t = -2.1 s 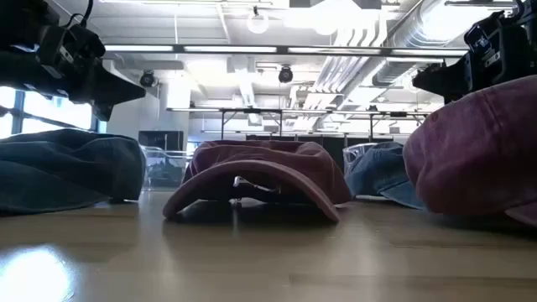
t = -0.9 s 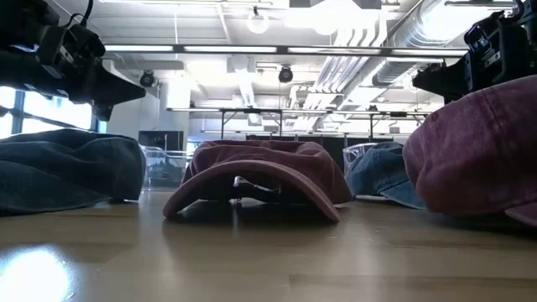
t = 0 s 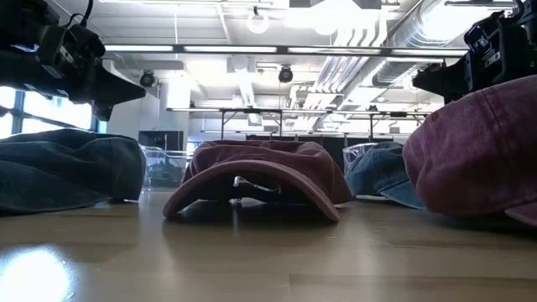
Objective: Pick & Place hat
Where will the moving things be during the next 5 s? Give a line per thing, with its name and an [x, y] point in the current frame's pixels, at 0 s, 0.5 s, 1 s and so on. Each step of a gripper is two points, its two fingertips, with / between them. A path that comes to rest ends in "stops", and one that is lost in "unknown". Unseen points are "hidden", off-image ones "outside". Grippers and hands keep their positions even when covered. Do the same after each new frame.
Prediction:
maroon baseball cap: [260, 176] [260, 176] [260, 176] [260, 176] [266, 178] [275, 143] [288, 143] [311, 170] [305, 180] [272, 174] [278, 177]
robot's left gripper: [143, 96]/[143, 96] [133, 33]/[133, 33] [191, 42]/[190, 41] [272, 116]/[263, 127] [269, 153]/[268, 165] [281, 111]/[280, 112] [289, 90]/[288, 90] [271, 115]/[254, 103] [236, 143]/[231, 146] [179, 117]/[180, 124] [281, 153]/[281, 153]

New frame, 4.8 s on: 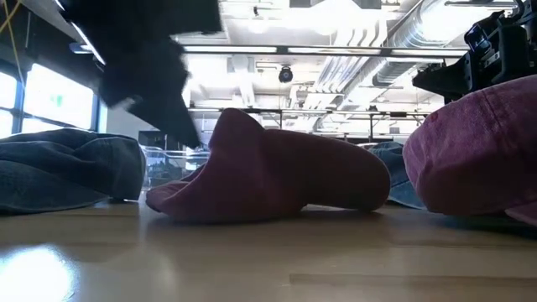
maroon baseball cap: [272, 173] [286, 183] [287, 181] [268, 178] [260, 180] [264, 180] [269, 179] [275, 179] [268, 181] stops
robot's left gripper: [205, 144]/[207, 150] [288, 99]/[288, 99] [287, 158]/[286, 158] [279, 209]/[280, 209] [268, 103]/[268, 103] [213, 191]/[213, 191] [228, 129]/[228, 129] [266, 137]/[266, 137] [209, 166]/[209, 166] [253, 136]/[254, 136] [283, 171]/[291, 182]
robot's right gripper: [413, 82]/[413, 82] [413, 82]/[413, 82] [413, 66]/[413, 66] [413, 34]/[413, 34] [343, 38]/[343, 38] [296, 155]/[296, 155] [313, 156]/[313, 156] [312, 160]/[312, 159] [319, 200]/[319, 200] [323, 129]/[323, 129] [384, 67]/[384, 67]

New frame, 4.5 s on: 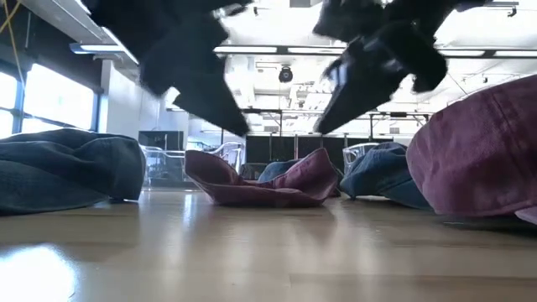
maroon baseball cap: [264, 180] [265, 180] [266, 180] [253, 168] [219, 138] [186, 108] [159, 106] [151, 133] [149, 141] stops
robot's left gripper: [253, 136]/[254, 136] [283, 171]/[291, 182] [276, 204]/[277, 218] [287, 188]/[287, 189] [267, 19]/[267, 19] [205, 28]/[205, 28] [173, 70]/[173, 70] [162, 92]/[164, 92] [150, 84]/[160, 86] [180, 50]/[186, 46] [200, 99]/[200, 97]
robot's right gripper: [323, 129]/[323, 129] [384, 67]/[384, 67] [388, 66]/[388, 66] [387, 58]/[386, 58] [390, 58]/[390, 58] [386, 57]/[386, 57] [385, 56]/[385, 56] [385, 56]/[385, 56] [385, 56]/[385, 56] [382, 55]/[382, 56] [394, 123]/[394, 126]

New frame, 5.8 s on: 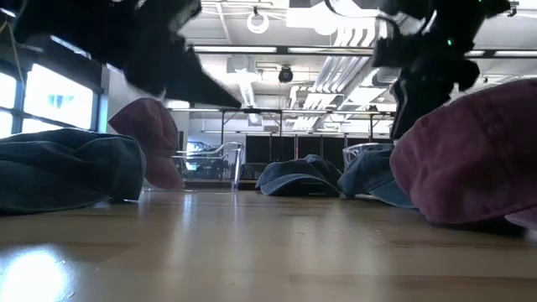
blue baseball cap: [390, 175] [390, 175] [388, 175] [309, 101] [266, 132] [235, 169] [223, 178] [226, 178] [220, 181] [243, 183] [275, 184]
robot's left gripper: [241, 101]/[243, 103] [241, 100]/[239, 96] [242, 121]/[238, 119] [202, 36]/[201, 36] outside outside [215, 117]/[202, 118] [198, 102]/[198, 106] [188, 159]/[190, 167] [201, 131]/[203, 136] [238, 175]/[238, 182]
robot's right gripper: [395, 136]/[392, 136] [413, 147]/[405, 143] [396, 153]/[391, 153] [329, 45]/[329, 46] [283, 138]/[280, 136] [274, 123]/[261, 128] [298, 154]/[294, 156] [316, 148]/[317, 147] [258, 196]/[258, 196] [319, 161]/[319, 161] [304, 173]/[305, 171]

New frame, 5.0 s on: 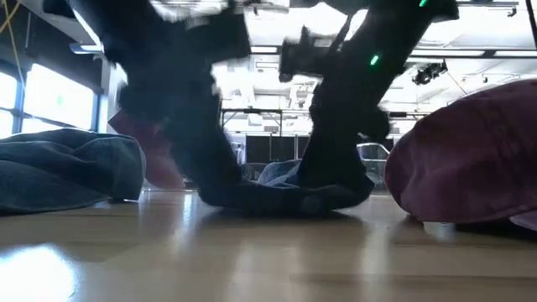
blue baseball cap: [275, 184] [296, 180] [294, 183] [292, 181] [292, 180] [293, 179] [293, 180] [289, 184] [291, 182] [296, 182] [296, 180]
robot's left gripper: [238, 175]/[238, 182] [243, 124]/[245, 129] [226, 150]/[232, 159] [221, 104]/[226, 111] [178, 144]/[180, 150] [222, 171]/[222, 171] [200, 125]/[200, 125] [225, 159]/[225, 159] [228, 156]/[228, 156] [225, 159]/[225, 159] [234, 152]/[234, 152]
robot's right gripper: [304, 173]/[305, 171] [320, 145]/[322, 141] [309, 202]/[308, 200] [310, 136]/[309, 137] [297, 178]/[298, 176] [315, 187]/[312, 185] [279, 184]/[280, 182] [259, 174]/[260, 173] [267, 180]/[267, 180] [279, 165]/[279, 164] [339, 165]/[339, 164]

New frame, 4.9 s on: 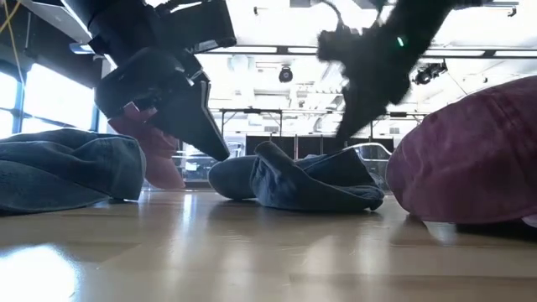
robot's left gripper: [227, 156]/[227, 157] [286, 84]/[286, 84] [332, 164]/[332, 164] [272, 219]/[272, 219] [287, 116]/[287, 116] [320, 200]/[320, 200] [333, 168]/[333, 168] [307, 182]/[307, 182] [283, 154]/[283, 154] [290, 162]/[290, 162] [246, 182]/[246, 182]
robot's right gripper: [336, 149]/[336, 149] [347, 130]/[349, 129] [346, 167]/[349, 166] [329, 163]/[330, 164] [335, 152]/[335, 153] [334, 149]/[334, 150] [330, 145]/[330, 148] [333, 153]/[334, 155] [343, 143]/[344, 146] [325, 148]/[327, 144] [322, 132]/[323, 133]

